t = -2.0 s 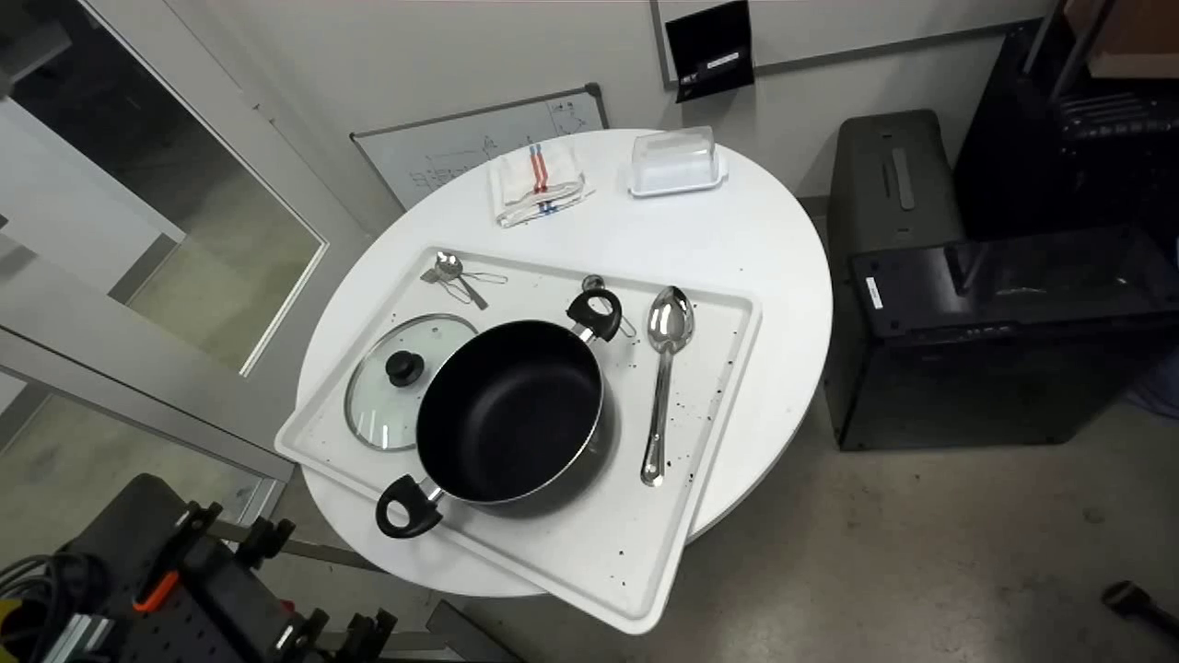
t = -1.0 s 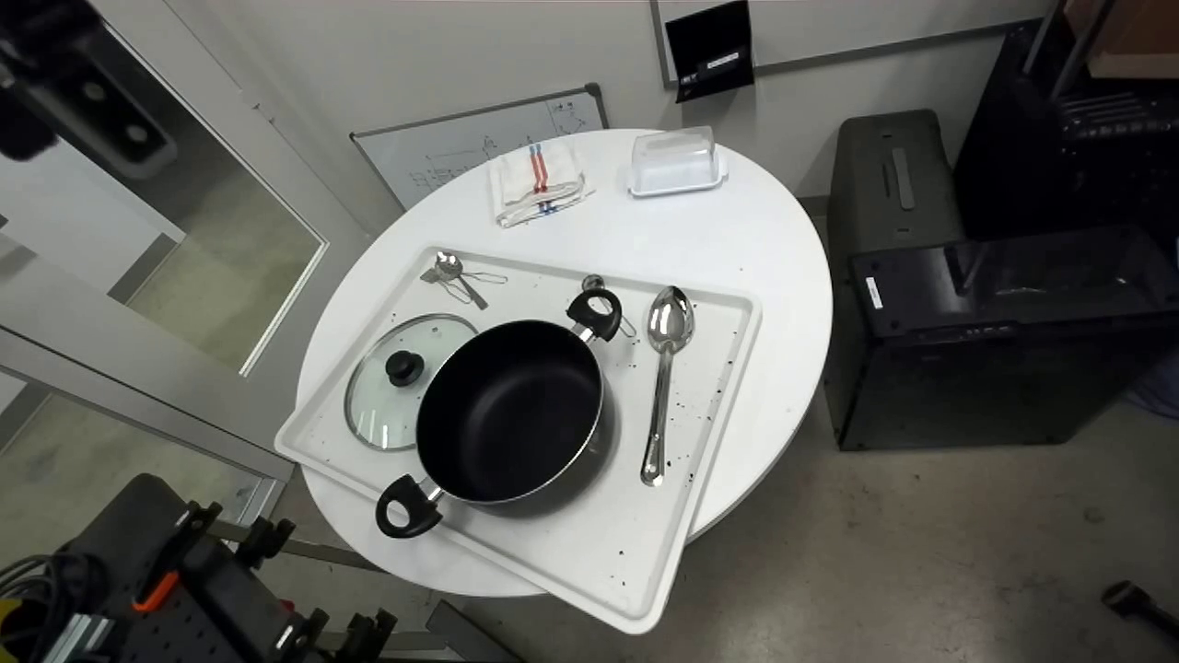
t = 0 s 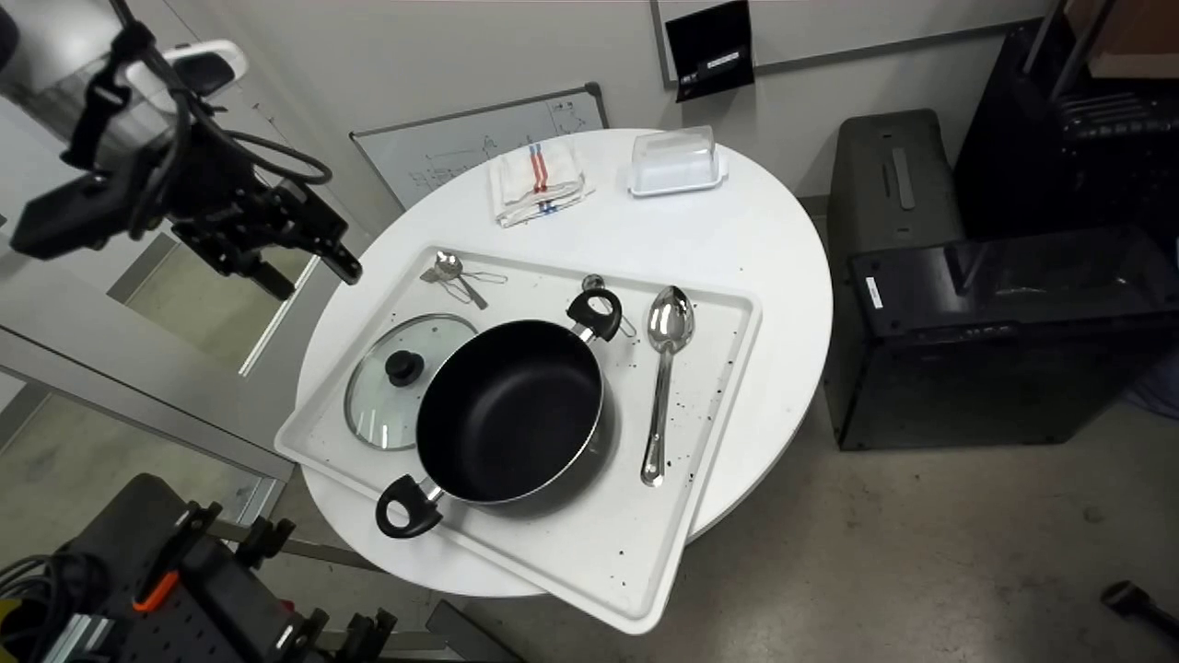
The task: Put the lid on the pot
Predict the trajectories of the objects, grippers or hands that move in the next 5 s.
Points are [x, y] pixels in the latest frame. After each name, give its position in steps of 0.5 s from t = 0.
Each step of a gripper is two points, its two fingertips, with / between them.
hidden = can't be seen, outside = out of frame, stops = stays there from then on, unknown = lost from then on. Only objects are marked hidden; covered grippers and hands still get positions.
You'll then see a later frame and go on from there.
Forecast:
glass lid with black knob: [415, 381] [415, 381] [415, 381] [415, 381] [415, 381] [415, 381] [415, 381] [408, 376] [395, 366] [382, 355] [366, 349]
gripper: [359, 280]/[297, 296] [381, 323]/[327, 341] [394, 358]/[345, 376] [412, 372]/[365, 393] [425, 366]/[381, 386] [419, 368]/[374, 383] [420, 366]/[386, 375] [417, 367]/[393, 373] [410, 358]/[386, 366] [389, 338]/[362, 348] [367, 327]/[339, 338]

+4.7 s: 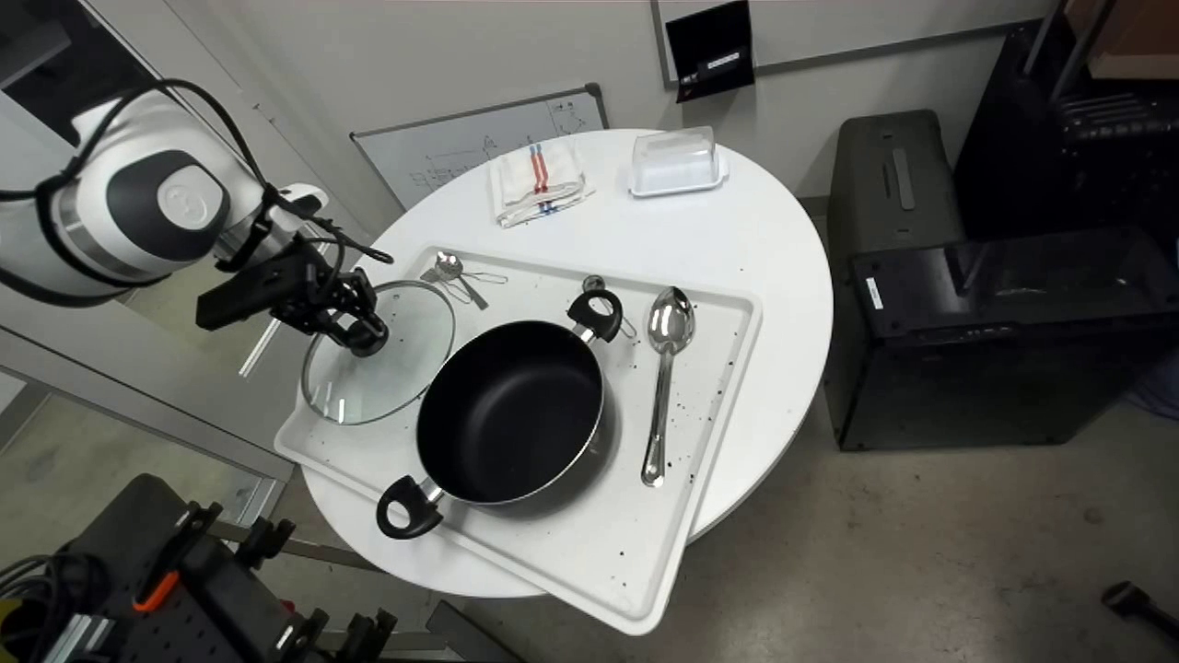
glass lid with black knob: [378, 352] [362, 349] [375, 357] [413, 371] [440, 384] [468, 396] [493, 407] [503, 407] stops
gripper: [381, 334]/[354, 344] [363, 327]/[335, 338] [376, 333]/[348, 344] [414, 348]/[384, 356] [451, 361]/[420, 366] [481, 377]/[448, 380] [494, 390]/[461, 391] [503, 392]/[470, 392] [515, 391]/[482, 391] stops

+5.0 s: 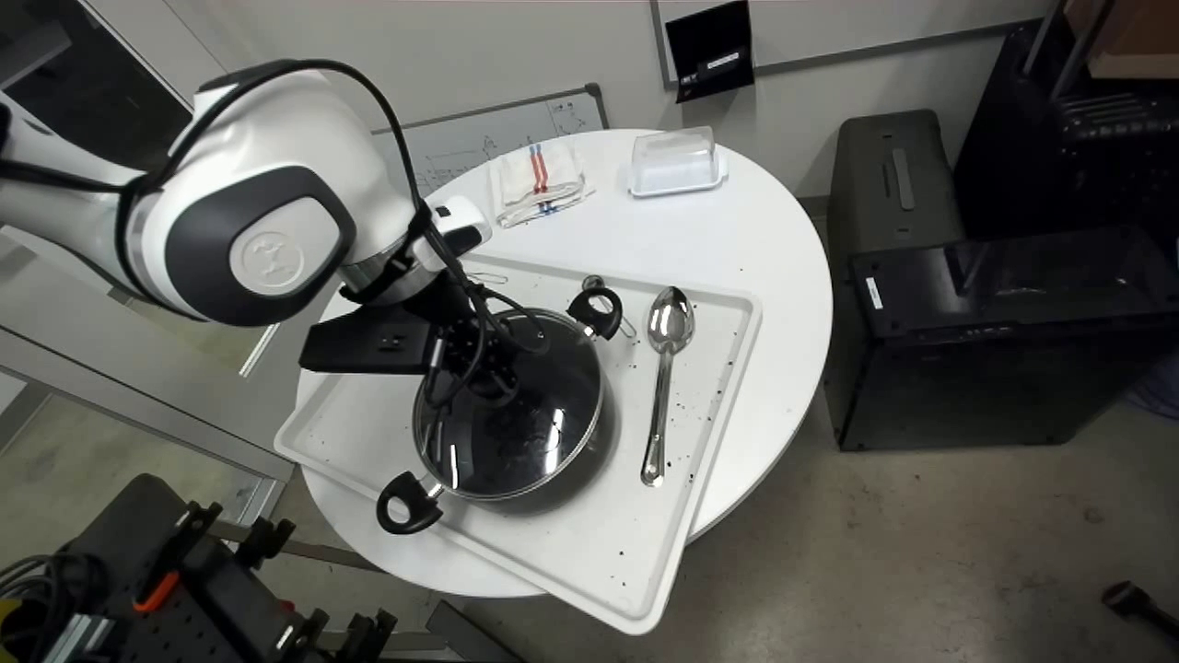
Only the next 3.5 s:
gripper: [512, 389]/[479, 388] [511, 390]/[478, 389] [501, 397]/[468, 394] [499, 400]/[467, 396] [502, 399]/[470, 395] [514, 396]/[476, 394] [525, 385]/[464, 384] [508, 365]/[446, 366]

